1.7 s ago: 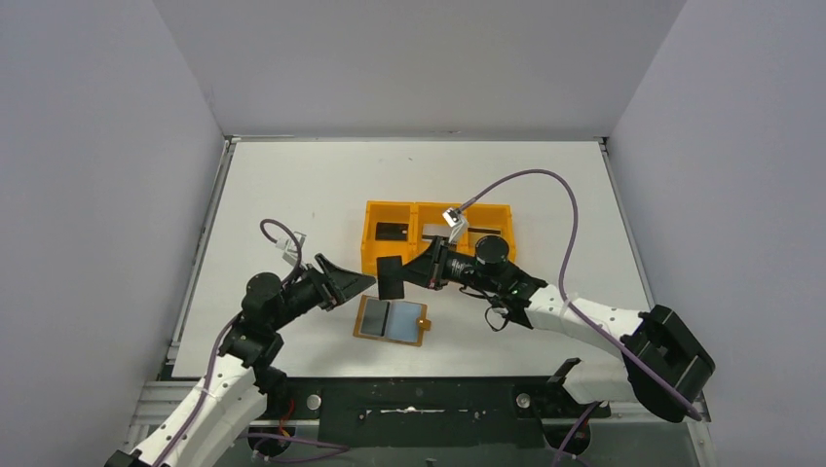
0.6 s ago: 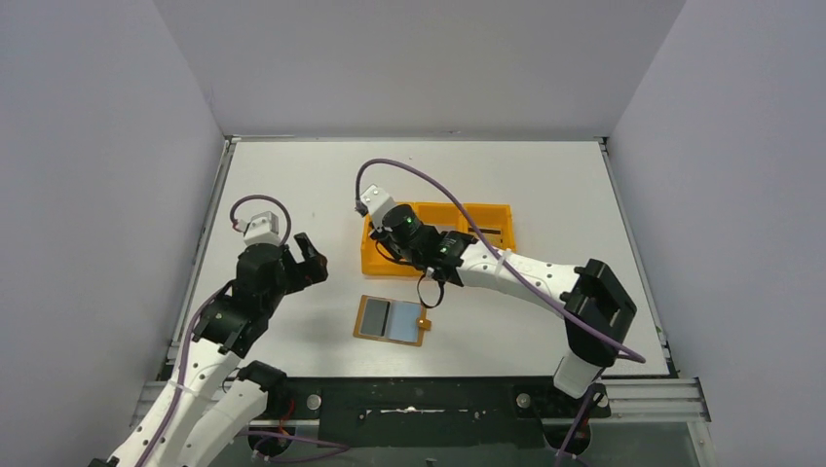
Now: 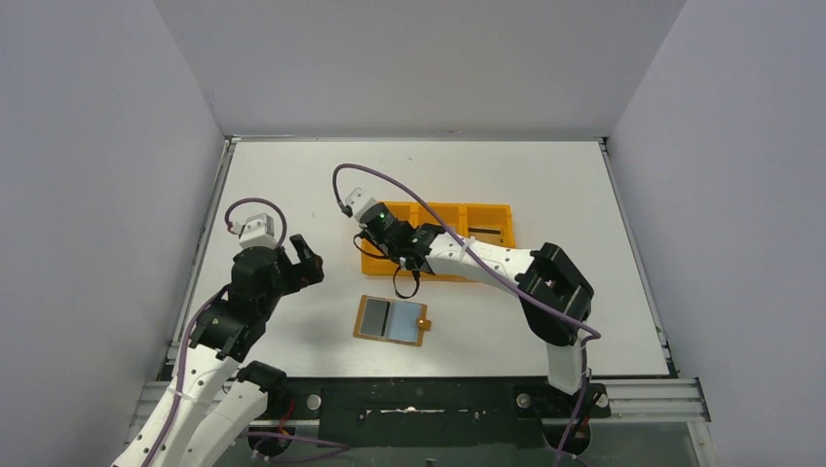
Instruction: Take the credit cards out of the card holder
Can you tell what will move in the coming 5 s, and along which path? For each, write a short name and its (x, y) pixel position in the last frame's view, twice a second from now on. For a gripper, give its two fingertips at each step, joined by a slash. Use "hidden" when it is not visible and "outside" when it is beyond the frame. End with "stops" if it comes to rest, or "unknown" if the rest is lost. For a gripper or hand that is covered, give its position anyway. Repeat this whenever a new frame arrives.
robot's right gripper: (387, 233)/(387, 233) (399, 236)/(399, 236) (387, 233)/(387, 233) (390, 229)/(390, 229) (390, 228)/(390, 228) (393, 232)/(393, 229) (396, 237)/(397, 232) (390, 229)/(392, 222) (383, 222)/(392, 217) (378, 302)/(388, 301) (374, 314)/(384, 313)

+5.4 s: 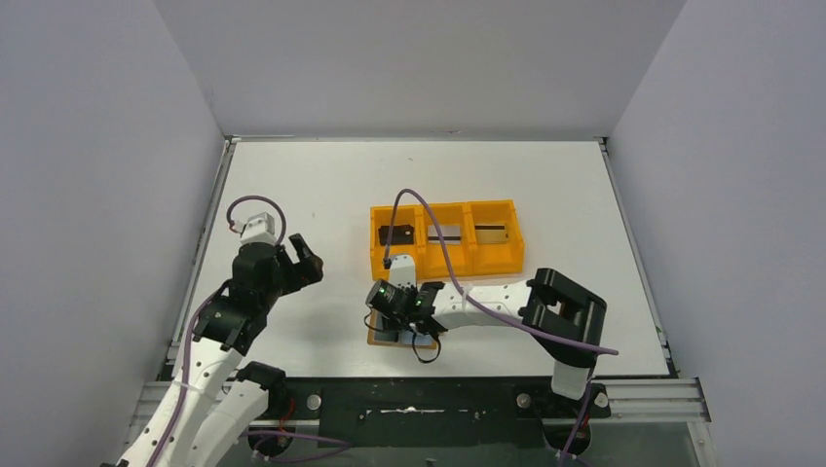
robot's left gripper: (290, 271)/(320, 260) (349, 297)/(366, 293) (382, 323)/(392, 321) (380, 327)/(387, 325) (384, 330)/(388, 329) (385, 331)/(385, 331) (382, 331)/(383, 331) (384, 325)/(392, 324) (389, 330)/(389, 330) stops
robot's right gripper: (388, 319)/(398, 317) (397, 315)/(408, 313) (398, 315)/(405, 316) (400, 321)/(404, 321) (403, 317)/(405, 317) (406, 317)/(406, 317) (407, 319)/(409, 319) (403, 318)/(407, 319) (407, 317)/(407, 317) (413, 317)/(413, 317) (405, 315)/(410, 317)

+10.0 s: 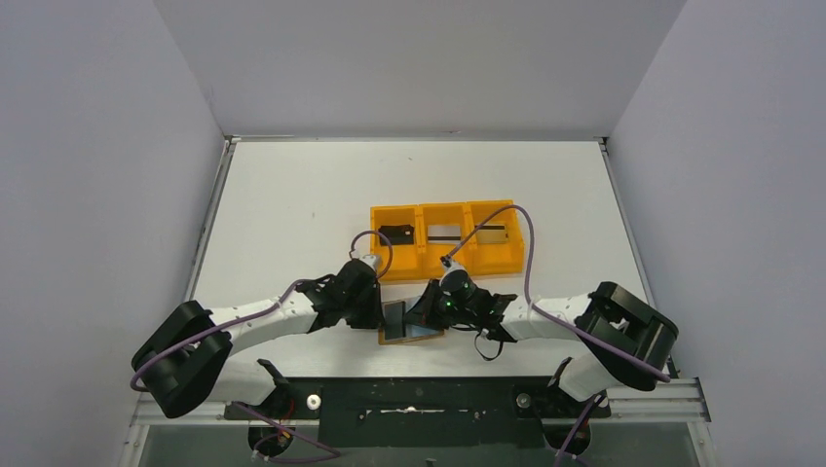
robot's right gripper: (403, 320)/(403, 320) (405, 320)/(408, 321) (402, 327)/(409, 330) (402, 330)/(410, 333) (406, 331)/(412, 333) (408, 335)/(414, 337) (407, 331)/(411, 334) (408, 331)/(408, 331) (405, 310)/(405, 310) (408, 322)/(414, 325) (402, 325)/(411, 330)

